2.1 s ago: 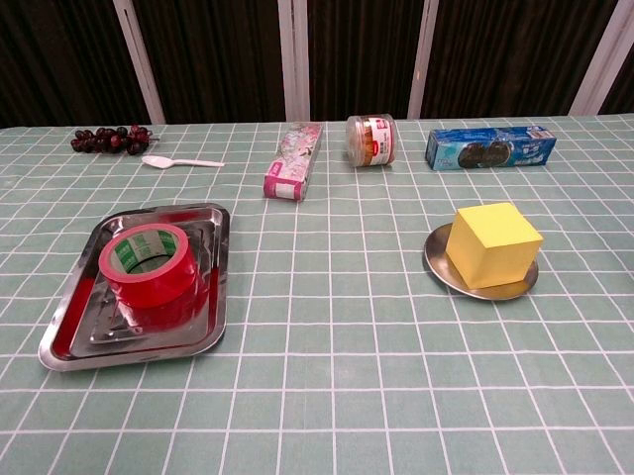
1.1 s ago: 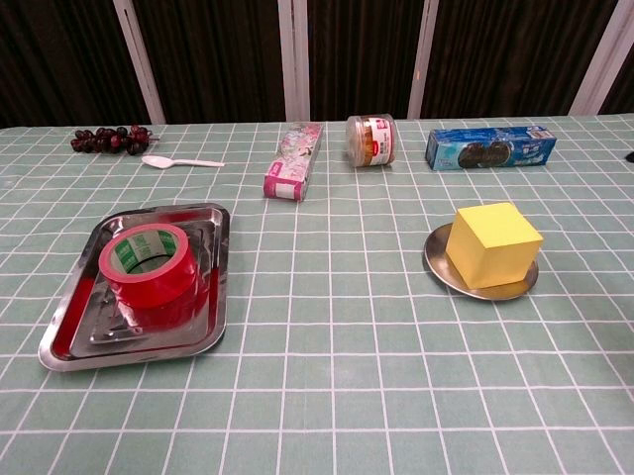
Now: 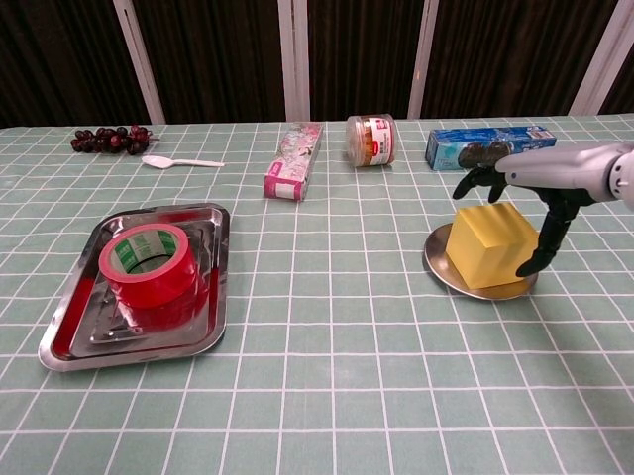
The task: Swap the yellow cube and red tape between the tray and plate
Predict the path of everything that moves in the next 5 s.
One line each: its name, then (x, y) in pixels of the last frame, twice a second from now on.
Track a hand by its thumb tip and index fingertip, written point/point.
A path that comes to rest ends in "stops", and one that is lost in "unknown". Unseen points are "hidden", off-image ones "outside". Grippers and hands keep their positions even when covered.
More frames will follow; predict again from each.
yellow cube: (493, 244) (487, 240) (404, 207) (352, 211) (336, 220) stops
red tape roll: (149, 265) (149, 265) (149, 265) (149, 265) (149, 265) (149, 265) (149, 265) (149, 265) (157, 260) (163, 254) (230, 201)
rectangular metal tray: (142, 285) (142, 285) (142, 285) (142, 285) (142, 285) (142, 285) (142, 285) (142, 285) (157, 284) stops
left robot hand: outside outside outside outside outside outside outside (82, 277)/(142, 191) (134, 297)/(197, 215) (146, 288)/(200, 220) (212, 242)/(268, 159)
right robot hand: (518, 274)/(455, 197) (492, 252)/(459, 205) (406, 218)/(377, 169) (351, 219)/(319, 157) (375, 220)/(333, 134) (544, 200)/(490, 93) outside outside outside outside outside

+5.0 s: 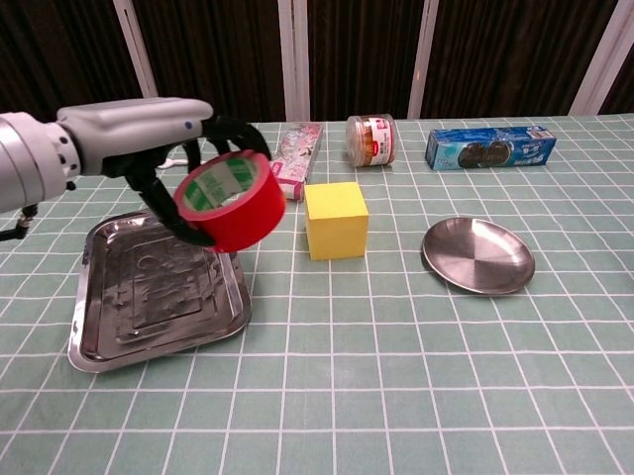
yellow cube: (336, 220) (334, 221) (340, 218) (340, 218) (340, 218) (339, 220) (341, 205) (174, 191) (155, 250) (151, 263) (151, 263)
red tape roll: (230, 201) (334, 266) (357, 315) stops
left robot hand: (212, 242)/(268, 159) (317, 300)/(380, 219) (350, 310)/(419, 216) (321, 232)/(384, 141) (331, 243)/(385, 169) (334, 244)/(378, 193) (344, 227)/(376, 186) (172, 213)/(218, 169) (127, 276)/(191, 215) (93, 245)/(170, 141) outside

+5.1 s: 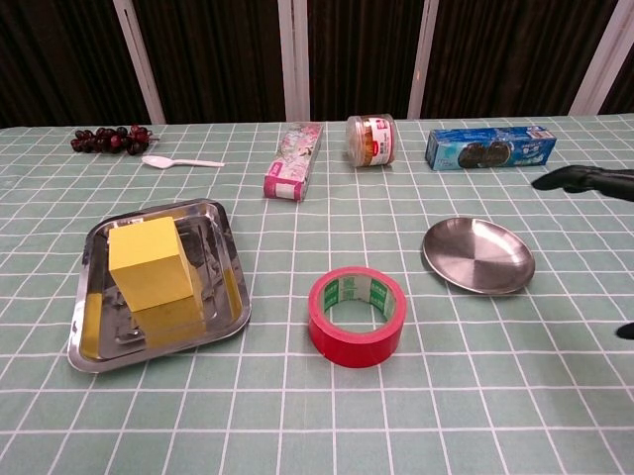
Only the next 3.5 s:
red tape roll: (357, 317) (357, 317) (357, 317) (359, 319) (397, 271) (456, 209) (499, 228) (488, 240)
right robot hand: (617, 332)/(533, 185) (446, 350)/(351, 218) (385, 375)/(298, 258) (362, 366)/(289, 266) (393, 306)/(332, 222) (451, 238)/(399, 167) (494, 253)/(445, 185) (485, 266)/(430, 189)

